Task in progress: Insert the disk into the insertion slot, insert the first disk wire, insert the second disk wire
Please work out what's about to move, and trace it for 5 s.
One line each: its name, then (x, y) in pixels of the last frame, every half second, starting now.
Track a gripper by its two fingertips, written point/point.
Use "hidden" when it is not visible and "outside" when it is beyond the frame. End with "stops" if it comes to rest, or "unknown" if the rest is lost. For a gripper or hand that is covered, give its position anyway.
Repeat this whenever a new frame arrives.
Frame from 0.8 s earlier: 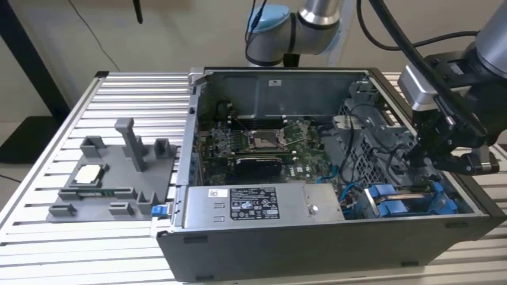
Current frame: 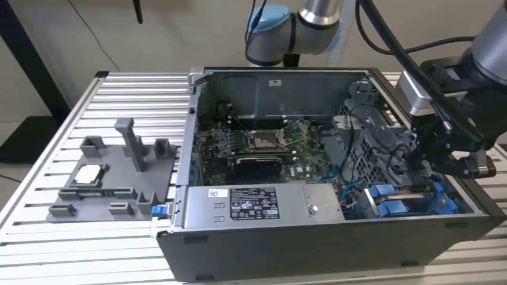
gripper: (415, 162)/(417, 165) (415, 162)/(417, 165) (414, 162)/(415, 166) (412, 163)/(414, 167) (413, 165)/(415, 169) (412, 168)/(414, 171) (412, 168)/(413, 172) (411, 170)/(413, 174) (410, 172)/(412, 176) (411, 174)/(413, 178) (412, 177)/(414, 181)

